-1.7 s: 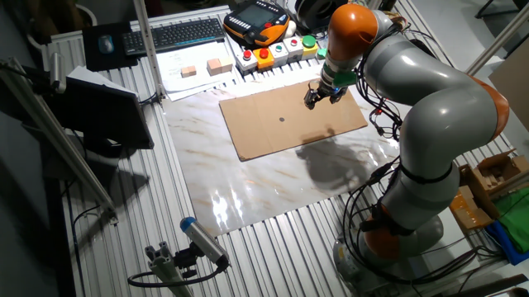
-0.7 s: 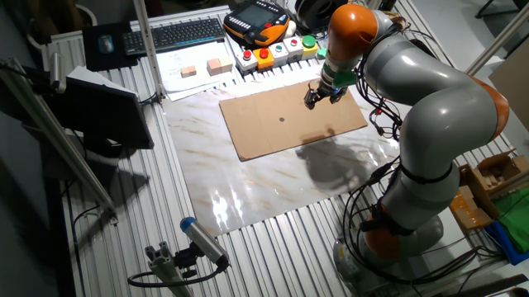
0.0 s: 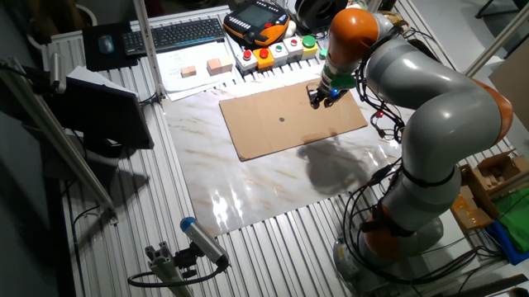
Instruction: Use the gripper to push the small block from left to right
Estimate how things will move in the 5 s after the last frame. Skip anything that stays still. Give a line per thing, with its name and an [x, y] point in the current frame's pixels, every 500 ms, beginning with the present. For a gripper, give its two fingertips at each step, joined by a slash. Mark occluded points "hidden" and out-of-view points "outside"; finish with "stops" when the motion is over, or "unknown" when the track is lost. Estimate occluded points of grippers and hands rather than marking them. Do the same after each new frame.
gripper: [314, 106]/[325, 105] [318, 106]/[319, 106] [320, 105]/[320, 105] [320, 105]/[320, 105] [324, 104]/[324, 104] [330, 105]/[330, 105] [335, 106]/[335, 106] [335, 106]/[335, 106] [336, 106]/[336, 106] [336, 105]/[336, 105] [336, 100]/[336, 100]

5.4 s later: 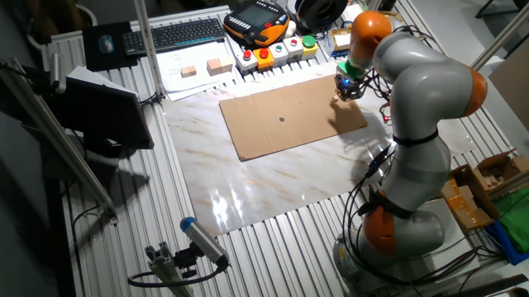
gripper: [341, 98]/[341, 98] [342, 97]/[342, 97] [343, 97]/[343, 97] [344, 96]/[344, 96] [343, 96]/[343, 96] [343, 96]/[343, 96] [343, 96]/[343, 96] [345, 94]/[345, 94] [344, 90]/[344, 90] [342, 87]/[346, 93] [339, 82]/[346, 94]

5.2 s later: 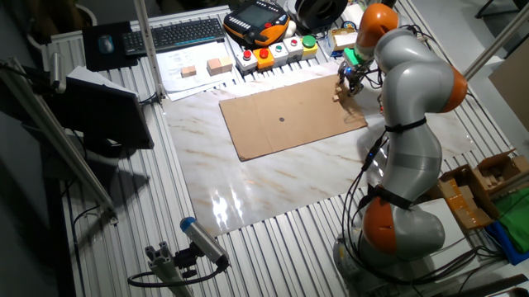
gripper: [338, 83]/[345, 94] [336, 84]/[343, 94] [335, 85]/[341, 94] [335, 86]/[340, 94] [335, 87]/[340, 94] [336, 89]/[338, 92] [338, 90]/[340, 93] [339, 92]/[341, 95] [338, 94]/[341, 97] [336, 94]/[338, 98] [333, 95]/[335, 98]

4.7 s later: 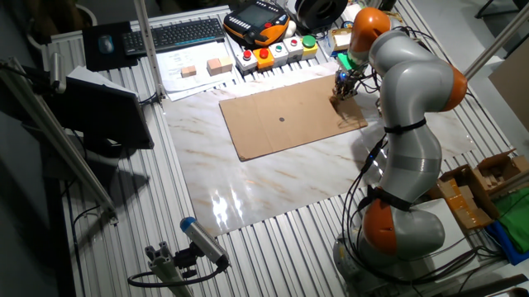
small wooden block: [335, 92] [331, 94] [329, 95] [326, 96] [324, 96] [322, 98] [322, 100] [321, 101] stops
gripper: [336, 94]/[338, 98] [333, 95]/[335, 98] [330, 96]/[332, 99] [328, 97]/[330, 100] [326, 97]/[328, 100] [324, 97]/[326, 101] [323, 97]/[325, 101] stops

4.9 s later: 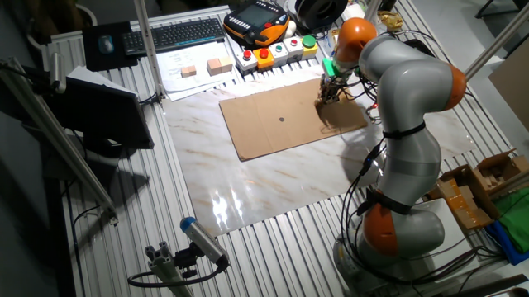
small wooden block: [317, 101] [313, 102] [310, 103] [306, 105] [303, 106] [301, 106] [297, 108] [293, 109] [290, 110] [287, 111] [285, 112]
gripper: [320, 97]/[322, 101] [317, 98]/[318, 101] [313, 99]/[315, 102] [310, 99]/[311, 103] [307, 100]/[308, 104] [305, 100]/[306, 104] [302, 101]/[303, 105] [298, 103]/[299, 107] [295, 103]/[297, 107] [293, 105]/[294, 108] [291, 106]/[292, 110]

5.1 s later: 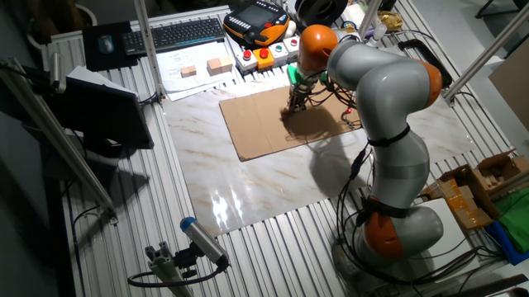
small wooden block: [284, 112] [284, 113] [283, 113] [282, 114] [280, 113] [278, 113] [275, 113] [273, 113] [270, 113] [268, 113] [264, 114]
gripper: [291, 106]/[292, 110] [290, 106]/[291, 110] [290, 106]/[291, 110] [290, 106]/[291, 110] [290, 106]/[291, 110] [287, 106]/[288, 110] [284, 106]/[285, 110] [282, 107]/[282, 110] [278, 107]/[279, 111] [276, 107]/[277, 111] [273, 108]/[274, 112]

